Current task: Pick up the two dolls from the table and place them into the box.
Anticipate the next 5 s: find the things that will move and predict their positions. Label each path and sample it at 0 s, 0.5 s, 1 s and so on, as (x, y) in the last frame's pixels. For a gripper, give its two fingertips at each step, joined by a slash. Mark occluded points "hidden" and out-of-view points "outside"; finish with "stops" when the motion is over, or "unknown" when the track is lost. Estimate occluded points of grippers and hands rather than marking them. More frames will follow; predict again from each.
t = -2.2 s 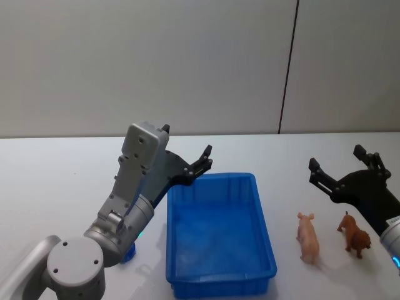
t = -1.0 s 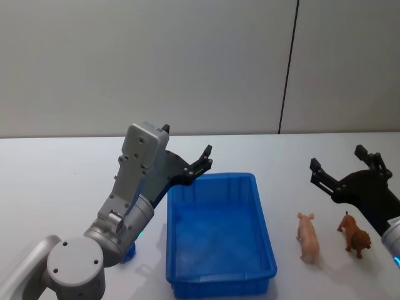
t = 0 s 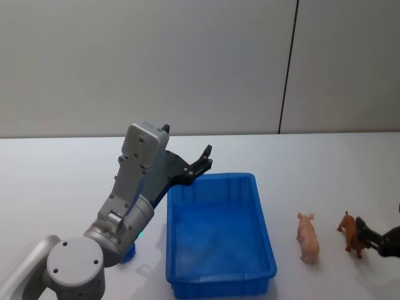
brown toy lion: (354, 235) (354, 235) (354, 235) (354, 234) (355, 230) (356, 205) (343, 178) (310, 175) (258, 201) (235, 222) (218, 241)
robot's right gripper: (358, 220)/outside (357, 247)/(396, 231) (341, 246)/(378, 228) (339, 240)/(364, 227) (343, 235)/(358, 227) (348, 209)/(364, 201) (334, 180)/(351, 171) (299, 178)/(314, 168) (250, 204)/(264, 193) (198, 237)/(219, 217) (189, 242)/(218, 214)

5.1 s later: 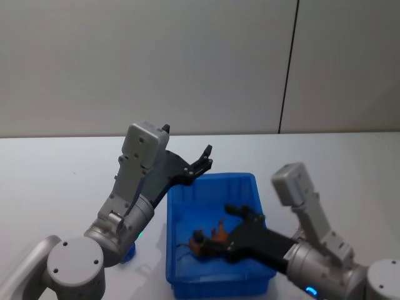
pink toy pig: (308, 238) (308, 238) (308, 238) (308, 238) (308, 238) (308, 238) (308, 238) (306, 238) (301, 236) (297, 227) (296, 213)
robot's right gripper: (195, 235)/(225, 207) (255, 184)/(287, 162) (313, 186)/(347, 168) (333, 214)/(367, 200) (327, 230)/(362, 216) (305, 235)/(340, 222) (290, 239)/(323, 226) (280, 240)/(313, 227) (281, 238)/(305, 229) (287, 236)/(299, 231) (289, 220)/(301, 215)

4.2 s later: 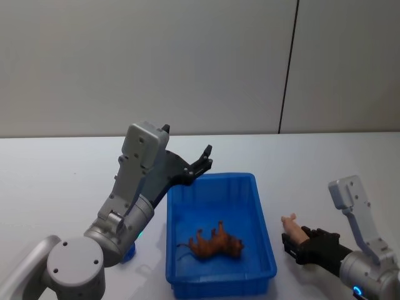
pink toy pig: (298, 236) (297, 221) (296, 207) (278, 179) (245, 182) (248, 241) stops
robot's left gripper: (168, 124)/(208, 145) (168, 124)/(208, 145) (168, 124)/(208, 145) (168, 124)/(208, 145) (168, 124)/(208, 145) (168, 124)/(208, 145) (168, 124)/(208, 145) (168, 125)/(207, 146) (145, 146)/(185, 164) (122, 189)/(162, 203) (111, 229)/(149, 240)
robot's right gripper: (284, 237)/(301, 230) (288, 233)/(299, 228) (288, 209)/(300, 204) (270, 182)/(281, 175) (237, 185)/(247, 177) (206, 205)/(224, 188) (220, 198)/(245, 176) (264, 188)/(292, 169) (317, 183)/(349, 168) (356, 183)/(393, 170) (367, 183)/outside

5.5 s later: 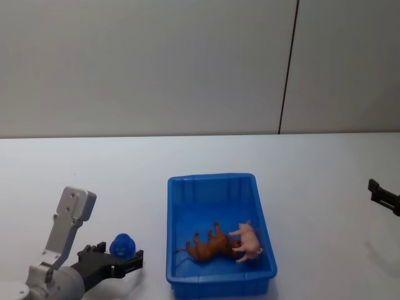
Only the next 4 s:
small round blue toy: (123, 248) (123, 247) (116, 244) (115, 241) (114, 214) (141, 188) (167, 162) (192, 153) (211, 167)
robot's left gripper: (105, 242)/(140, 251) (100, 235)/(135, 243) (106, 233)/(130, 238) (109, 230)/(127, 235) (109, 202)/(124, 206) (128, 161)/(140, 165) (162, 136)/(171, 140) (197, 139)/(203, 143) (214, 157)/(224, 166)

